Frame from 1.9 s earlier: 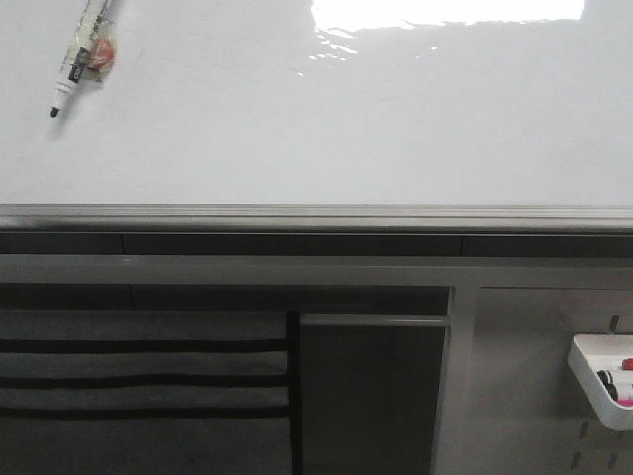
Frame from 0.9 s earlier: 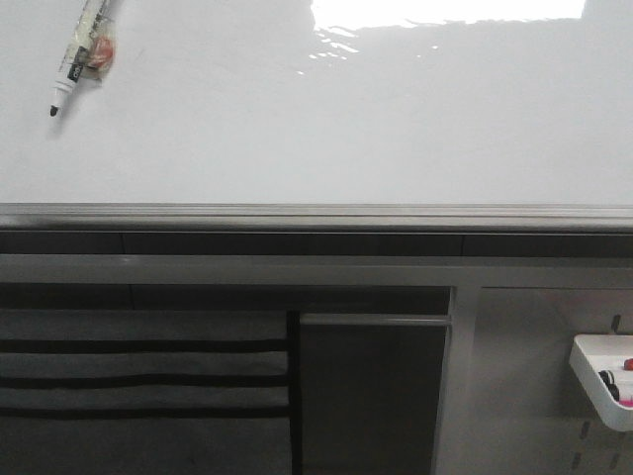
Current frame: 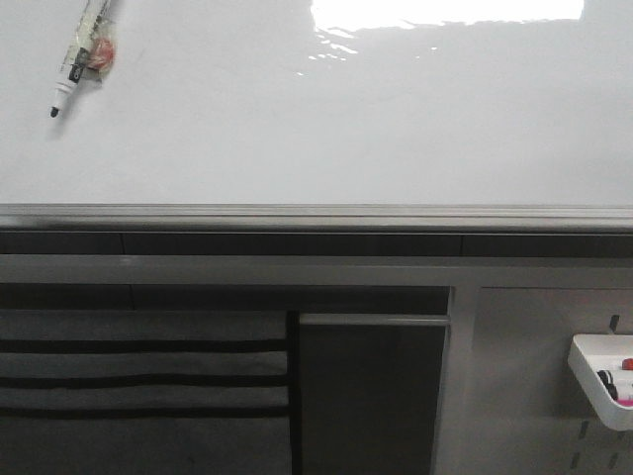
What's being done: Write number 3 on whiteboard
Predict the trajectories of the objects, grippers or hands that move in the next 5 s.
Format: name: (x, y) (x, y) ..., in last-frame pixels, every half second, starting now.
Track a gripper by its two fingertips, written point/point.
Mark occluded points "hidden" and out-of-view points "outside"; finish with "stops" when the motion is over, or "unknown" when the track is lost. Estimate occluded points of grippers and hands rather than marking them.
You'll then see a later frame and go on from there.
whiteboard marker with taped red magnet: (85, 43) (85, 43) (85, 43) (85, 43) (85, 43) (85, 43) (92, 52) (105, 67) (240, 64) (260, 40) (259, 40)
left gripper: outside outside outside outside (81, 88)/(4, 77) (90, 92)/(36, 84) (77, 115)/(54, 99) (46, 148)/(47, 117) (146, 185)/(165, 144) (168, 159)/(191, 119) (167, 158)/(190, 119)
right gripper: outside outside outside outside outside outside outside outside outside (320, 22)/(346, 5) (287, 38)/(314, 17)

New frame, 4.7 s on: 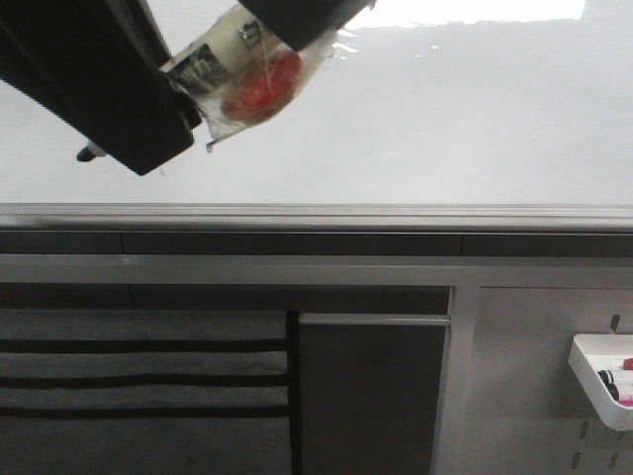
whiteboard marker with taped red magnet: (259, 40) (259, 40) (265, 48) (437, 25) (557, 8) (473, 18) (406, 34) (404, 72) (439, 112) (421, 101) (379, 78)
right gripper: (277, 32)/(316, 10) (294, 42)/(312, 22) (303, 50)/(320, 30) outside outside outside (415, 21)/(440, 25) (407, 62)/(432, 65) (440, 103)/(465, 106) (430, 96)/(452, 94) (398, 76)/(415, 67)

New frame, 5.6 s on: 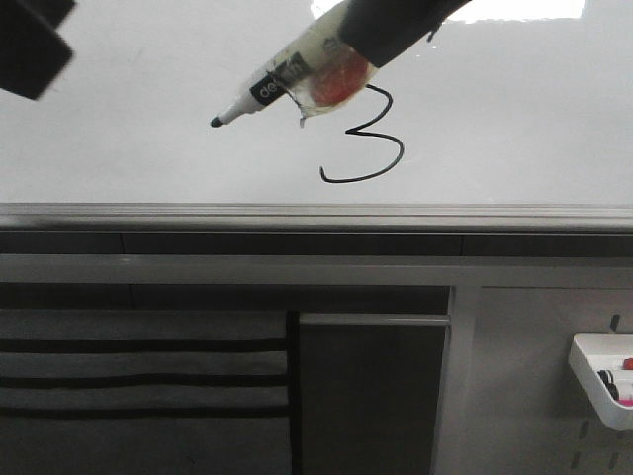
whiteboard marker with taped red magnet: (329, 49) (329, 47) (329, 42) (323, 42) (200, 47) (76, 52) (79, 62) stops
left gripper: (53, 77)/(65, 15) (274, 124)/(267, 74) (282, 106)/(279, 77) (280, 106)/(277, 79) (178, 103)/(164, 89) (76, 101)/(51, 99) (82, 110)/(57, 109) (84, 109)/(58, 109) (85, 110)/(55, 110) (87, 96)/(33, 100) (62, 28)/(5, 33)
right gripper: (360, 52)/(372, 36) (359, 50)/(371, 34) (360, 47)/(372, 30) (349, 46)/(364, 28) outside outside outside outside outside outside outside

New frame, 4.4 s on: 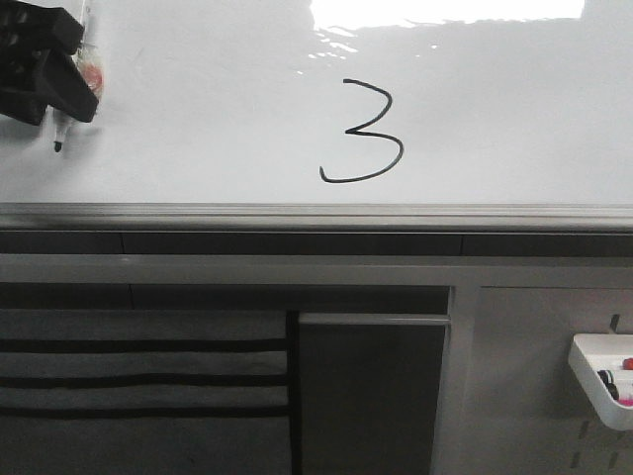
left gripper: (93, 113)/(40, 117) (62, 28)/(5, 33) outside outside outside outside outside outside outside outside outside

